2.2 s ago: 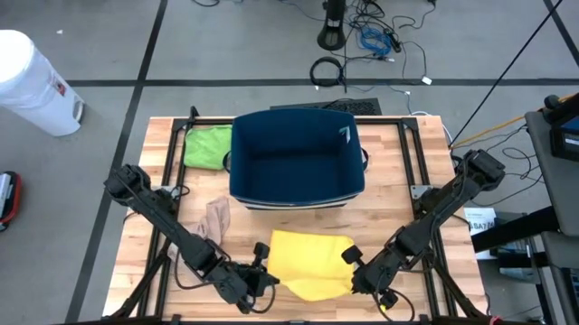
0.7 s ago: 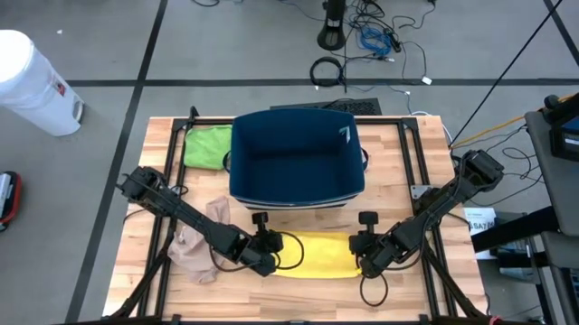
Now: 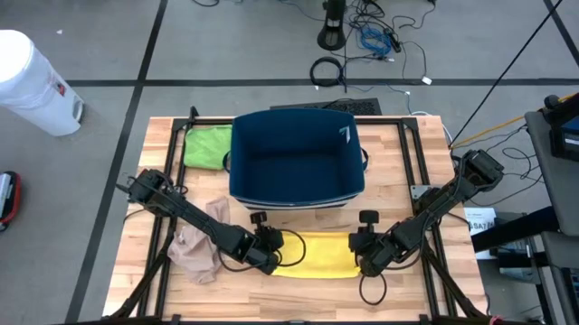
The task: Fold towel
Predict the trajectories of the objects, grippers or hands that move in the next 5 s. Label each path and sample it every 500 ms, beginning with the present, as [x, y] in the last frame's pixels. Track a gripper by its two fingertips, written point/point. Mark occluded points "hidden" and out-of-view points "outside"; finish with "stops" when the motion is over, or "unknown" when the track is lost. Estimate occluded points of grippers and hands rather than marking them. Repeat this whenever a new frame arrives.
yellow towel: [314, 255] [314, 255] [314, 255] [313, 255] [313, 255] [312, 255] [310, 256] [305, 256] [297, 254] stops
robot's left gripper: [278, 233]/[279, 237] [280, 228]/[282, 236] [297, 250]/[297, 260] [306, 257]/[304, 267] [315, 251]/[313, 261] [314, 251]/[312, 261] [314, 251]/[313, 260] [314, 252]/[313, 261] [317, 252]/[316, 261] [315, 248]/[314, 257] [293, 243]/[292, 253]
robot's right gripper: [352, 241]/[352, 236] [354, 241]/[355, 232] [352, 255]/[351, 245] [358, 282]/[355, 271] [355, 281]/[353, 271] [351, 278]/[350, 270] [349, 273]/[349, 272] [331, 266]/[331, 266] [310, 263]/[310, 263] stops

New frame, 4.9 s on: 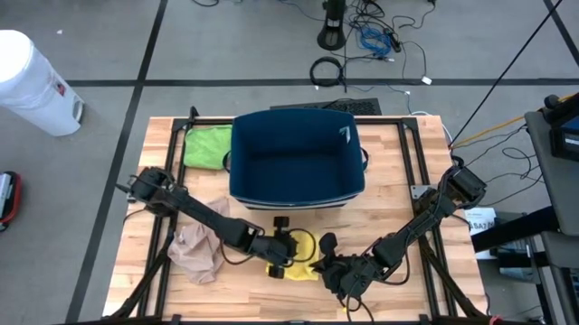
robot's left gripper: [299, 243]/[298, 253] [280, 242]/[279, 252] [270, 238]/[270, 247] [277, 244]/[277, 253] [279, 246]/[279, 255] [280, 245]/[279, 254] [280, 244]/[280, 253] [284, 244]/[283, 254] [282, 247]/[282, 255] [282, 237]/[284, 245] [284, 238]/[287, 250]
robot's right gripper: [310, 266]/[310, 266] [306, 263]/[306, 263] [302, 260]/[302, 260] [302, 262]/[302, 262] [289, 262]/[289, 262] [285, 263]/[284, 262] [291, 270]/[288, 258] [303, 273]/[300, 262] stops

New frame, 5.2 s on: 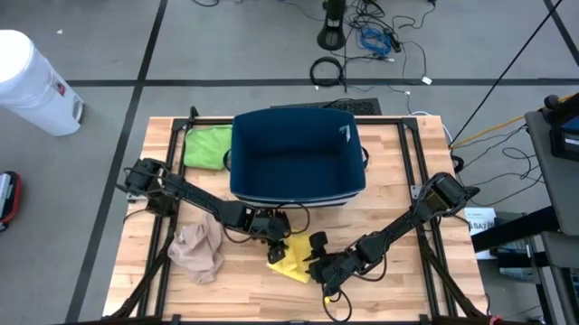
yellow towel: [291, 256] [292, 253] [292, 250] [290, 246] [291, 246] [293, 246] [316, 260] [333, 263] stops
robot's left gripper: [284, 235]/[288, 247] [287, 239]/[287, 239] [288, 232]/[288, 232] [282, 227]/[282, 228] [278, 219]/[280, 230] [277, 227]/[278, 239] [276, 230]/[277, 242] [281, 234]/[282, 246] [291, 253]/[290, 265] [304, 266]/[301, 278] [307, 266]/[303, 277]
robot's right gripper: [306, 270]/[303, 260] [306, 270]/[303, 261] [309, 270]/[307, 260] [300, 266]/[298, 256] [301, 271]/[298, 262] [303, 272]/[301, 267] [336, 279]/[336, 278] [346, 284]/[341, 275] [339, 281]/[335, 271] [331, 266]/[329, 257] [334, 272]/[331, 263]

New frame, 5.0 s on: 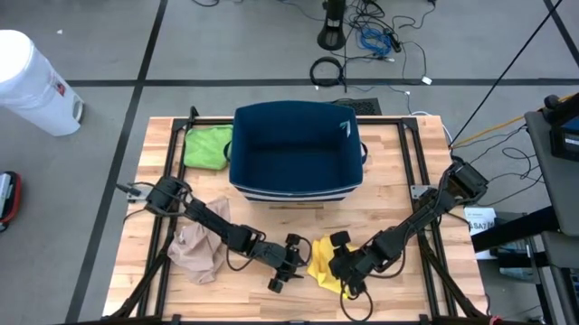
yellow towel: [333, 263] [332, 263] [323, 262] [318, 259] [317, 259] [316, 260] [316, 258] [318, 254] [318, 249] stops
robot's left gripper: [307, 266]/[303, 277] [307, 267]/[302, 278] [303, 266]/[299, 276] [297, 272]/[297, 273] stops
robot's right gripper: [334, 272]/[331, 263] [332, 281]/[329, 273] [320, 279]/[317, 270] [321, 268]/[319, 259] [304, 254]/[302, 245] [300, 251]/[298, 243] [299, 243]/[299, 243] [308, 236]/[308, 236] [308, 230]/[308, 229] [311, 239]/[309, 229] [310, 261]/[308, 251]

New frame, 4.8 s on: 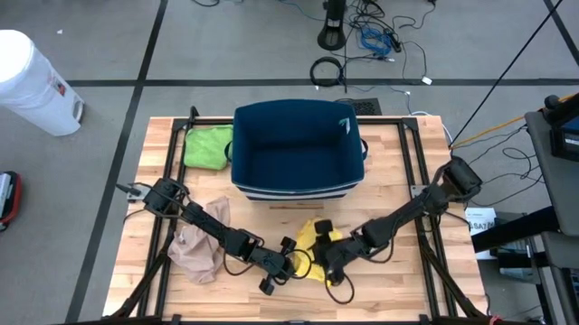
yellow towel: [318, 248] [318, 248] [318, 248] [318, 248] [318, 249] [321, 255] [324, 263] [324, 266] stops
robot's left gripper: [294, 275]/[294, 275] [295, 275]/[294, 275] [295, 273]/[295, 273] [295, 273]/[295, 273] [295, 273]/[295, 273] [295, 272]/[295, 272] [296, 270]/[296, 270] [296, 270]/[296, 270] [297, 270]/[296, 270] [298, 268]/[298, 268] [299, 265]/[298, 268]
robot's right gripper: [311, 261]/[308, 250] [305, 264]/[304, 255] [306, 263]/[305, 254] [307, 261]/[306, 256] [308, 258]/[308, 257] [314, 270]/[314, 270] [313, 276]/[313, 276] [314, 282]/[314, 282] [313, 285]/[313, 285] [311, 284]/[310, 284] [316, 290]/[311, 280]

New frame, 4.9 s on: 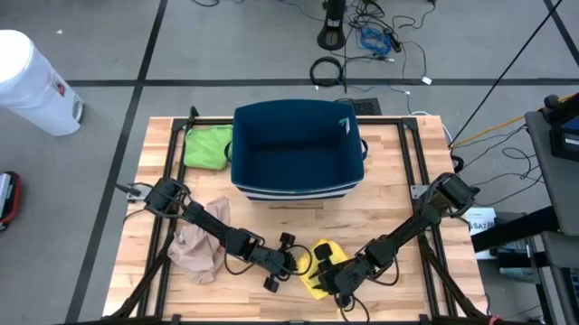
yellow towel: [322, 268] [322, 267] [323, 266] [325, 276] [327, 288] [324, 261] [324, 228] [329, 243] [335, 279] [337, 280] [361, 262]
robot's left gripper: [299, 266]/[298, 269] [299, 260]/[297, 266] [293, 255]/[291, 261] [296, 263]/[294, 269] [295, 260]/[293, 266] [295, 258]/[293, 264] [295, 252]/[293, 258] stops
robot's right gripper: [313, 287]/[310, 279] [328, 303]/[323, 293] [334, 289]/[330, 280] [332, 286]/[330, 281] [336, 302]/[336, 302] [334, 251]/[334, 251] [331, 222]/[331, 222] [341, 274]/[339, 270] [338, 290]/[332, 277] [335, 287]/[332, 280] [375, 251]/[374, 246]

